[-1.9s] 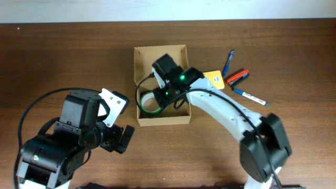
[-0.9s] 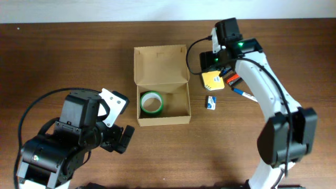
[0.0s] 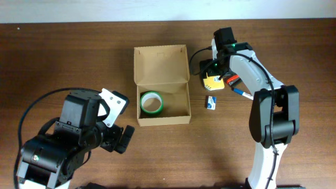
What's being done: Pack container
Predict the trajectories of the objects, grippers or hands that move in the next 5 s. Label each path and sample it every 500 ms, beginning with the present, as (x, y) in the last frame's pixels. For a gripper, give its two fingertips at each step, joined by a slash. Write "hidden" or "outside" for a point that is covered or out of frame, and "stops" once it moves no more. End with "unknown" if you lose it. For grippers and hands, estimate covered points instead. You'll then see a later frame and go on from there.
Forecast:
yellow sticky note pad: (213, 80) (213, 80) (213, 80) (213, 80) (213, 77) (214, 65) (199, 60) (177, 67) (174, 74) (172, 91) (170, 102)
robot's right gripper: (203, 74)/(225, 71) (203, 82)/(225, 79) (201, 81)/(222, 79) (203, 81)/(219, 80) (204, 82)/(220, 80) (205, 64)/(223, 62) (188, 61)/(206, 56) (167, 72)/(184, 64) (161, 74)/(178, 66) (155, 102)/(173, 94) (159, 100)/(176, 96)

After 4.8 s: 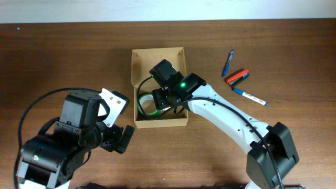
robot's right gripper: (158, 101)/(175, 95) (162, 101)/(178, 97) (161, 101)/(181, 97) (161, 103)/(182, 98) (180, 65)/(208, 66) (226, 51)/(251, 61) (233, 56)/(253, 70) (235, 64)/(250, 80) (232, 66)/(246, 82) (236, 69)/(247, 83) (235, 71)/(246, 84)

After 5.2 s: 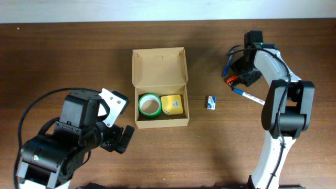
red and black stapler: (237, 78) (238, 78) (238, 78) (240, 75) (242, 64) (202, 71) (176, 91) (169, 104) (167, 109) (168, 103) (176, 100)
robot's right gripper: (236, 72)/(245, 83) (237, 74)/(243, 81) (239, 77)/(240, 78) (242, 74)/(243, 75) (240, 61)/(242, 63) (201, 69)/(203, 69) (172, 89)/(174, 88) (164, 105)/(165, 104) (163, 110)/(163, 109) (166, 98)/(167, 97) (175, 96)/(177, 95)

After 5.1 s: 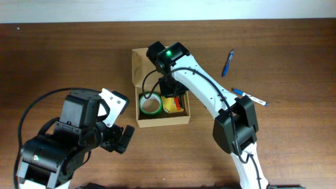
red and black stapler: (177, 100) (179, 101) (180, 103) (182, 103) stops
robot's right gripper: (176, 96)/(178, 95) (179, 97)/(181, 97) (176, 98)/(186, 97) (176, 99)/(187, 98) (169, 79)/(184, 77) (189, 59)/(207, 57) (213, 68)/(232, 67) (209, 86)/(226, 85) (207, 99)/(221, 99) (205, 101)/(219, 101) (205, 100)/(219, 102)

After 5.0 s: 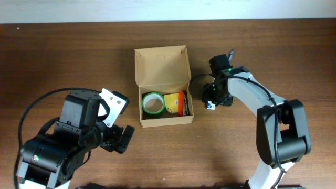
small blue and white staple box: (211, 102) (211, 102) (211, 102) (213, 99) (214, 95) (204, 90) (175, 83) (159, 96) (156, 99) (154, 102) (154, 102)
robot's right gripper: (205, 100)/(219, 103) (204, 100)/(218, 102) (206, 101)/(217, 103) (209, 102)/(216, 103) (212, 107)/(217, 108) (213, 77)/(217, 78) (170, 81)/(175, 80) (156, 93)/(161, 92) (155, 96)/(160, 96) (151, 99)/(156, 98) (147, 97)/(160, 95)

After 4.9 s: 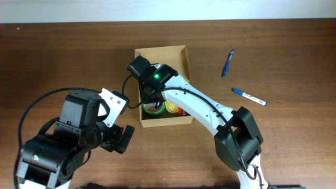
robot's right gripper: (148, 97)/(159, 95) (151, 101)/(165, 99) (165, 65)/(181, 64) (214, 41)/(231, 45) (211, 31)/(229, 36) (222, 45)/(237, 50) (223, 51)/(236, 58) (222, 53)/(233, 60) (221, 57)/(231, 62) (224, 60)/(228, 62) (226, 64)/(226, 64)

